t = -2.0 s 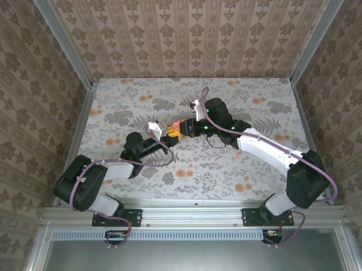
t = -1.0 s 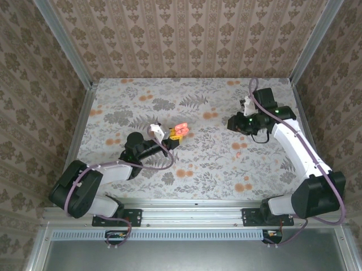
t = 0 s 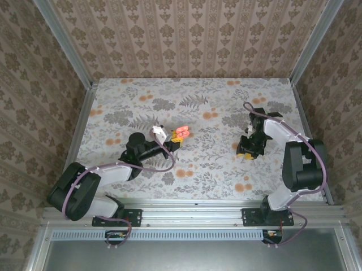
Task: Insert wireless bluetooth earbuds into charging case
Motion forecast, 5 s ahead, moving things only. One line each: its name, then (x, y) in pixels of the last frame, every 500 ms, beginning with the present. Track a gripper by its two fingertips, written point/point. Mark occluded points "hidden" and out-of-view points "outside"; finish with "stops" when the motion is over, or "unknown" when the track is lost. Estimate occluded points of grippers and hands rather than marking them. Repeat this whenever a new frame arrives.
orange charging case: (183, 132) (182, 133) (182, 132) (181, 132) (183, 134) (187, 133) (189, 130) (189, 128) (189, 127) stops
orange earbud: (238, 154) (238, 154) (237, 154) (236, 153) (229, 144) (215, 133) (203, 128) (196, 124) (195, 125) stops
robot's left gripper: (182, 135)/(183, 137) (181, 135)/(183, 138) (181, 135)/(183, 138) (181, 135)/(183, 138) (183, 138)/(185, 140) (186, 136)/(188, 139) (189, 133)/(192, 135) (189, 132)/(191, 134) stops
robot's right gripper: (240, 155)/(245, 156) (237, 153)/(242, 154) (237, 152)/(241, 153) (237, 152)/(239, 152) (232, 141)/(234, 142) (217, 136)/(219, 136) (204, 125)/(205, 125) (199, 122)/(200, 123) (197, 125)/(198, 125) stops

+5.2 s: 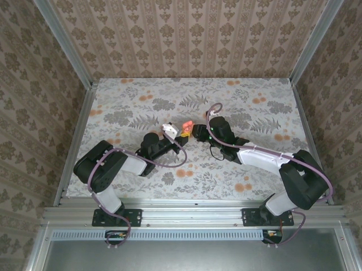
orange earbud: (192, 127) (193, 127) (194, 128) (196, 129) (197, 129) (197, 129) (197, 129) stops
robot's right gripper: (193, 126)/(197, 127) (197, 118)/(204, 118) (207, 119)/(217, 116) (211, 119)/(222, 113) (209, 135)/(214, 122) (204, 138)/(206, 125) (199, 137)/(200, 124) (199, 137)/(200, 126) (199, 137)/(200, 127) (200, 136)/(200, 127) (201, 135)/(203, 122)

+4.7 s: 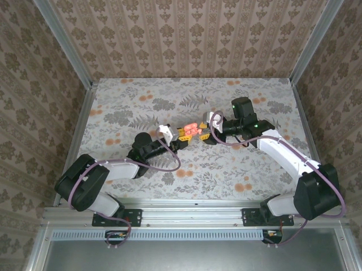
robot's right gripper: (199, 136)/(200, 126) (205, 135)/(208, 123) (202, 140)/(205, 130) (200, 141)/(202, 133) (197, 140)/(199, 131) (195, 140)/(197, 132) (195, 139)/(197, 129) (204, 133)/(207, 122) (205, 131)/(207, 121) (205, 128)/(207, 119) (202, 130)/(203, 123)

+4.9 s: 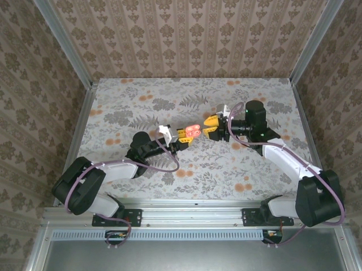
robot's right gripper: (203, 129)/(204, 122) (200, 132)/(201, 127) (198, 132)/(199, 129) (202, 132)/(202, 128) (214, 135)/(216, 128) (215, 144)/(221, 131) (207, 144)/(212, 129) (201, 141)/(203, 126) stops

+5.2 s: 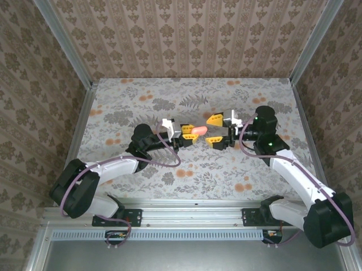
orange charging case: (199, 130) (199, 130) (199, 131) (199, 131) (198, 132) (192, 128) (187, 125) (183, 130) (183, 135) stops
robot's left gripper: (198, 131)/(199, 134) (198, 130)/(199, 134) (198, 130)/(198, 134) (198, 132)/(199, 135) (194, 126)/(199, 142) (167, 115)/(181, 129) (129, 120)/(149, 120) (122, 126)/(141, 123) (123, 130)/(142, 127) (124, 131)/(143, 128) (126, 130)/(144, 127)
robot's right gripper: (206, 137)/(207, 121) (207, 136)/(207, 121) (201, 136)/(201, 125) (201, 133)/(200, 128) (201, 133)/(201, 128) (198, 126)/(198, 124) (188, 124)/(190, 123) (183, 128)/(184, 128) (183, 133)/(185, 133) (183, 135)/(186, 135) (185, 134)/(191, 135)

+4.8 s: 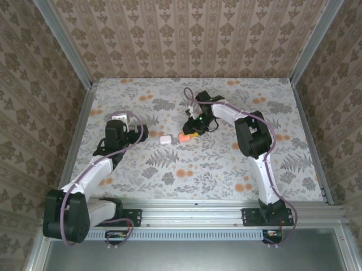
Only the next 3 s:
robot's left gripper: (125, 130)/(143, 126) (126, 128)/(144, 125) (118, 118)/(137, 115) (106, 127)/(126, 124) (106, 133)/(126, 130) (107, 134)/(127, 131) (105, 129)/(125, 127)
robot's right gripper: (184, 135)/(189, 135) (187, 133)/(194, 133) (201, 125)/(208, 125) (233, 120)/(251, 122) (242, 126)/(263, 126) (241, 128)/(261, 127) (243, 123)/(262, 122)

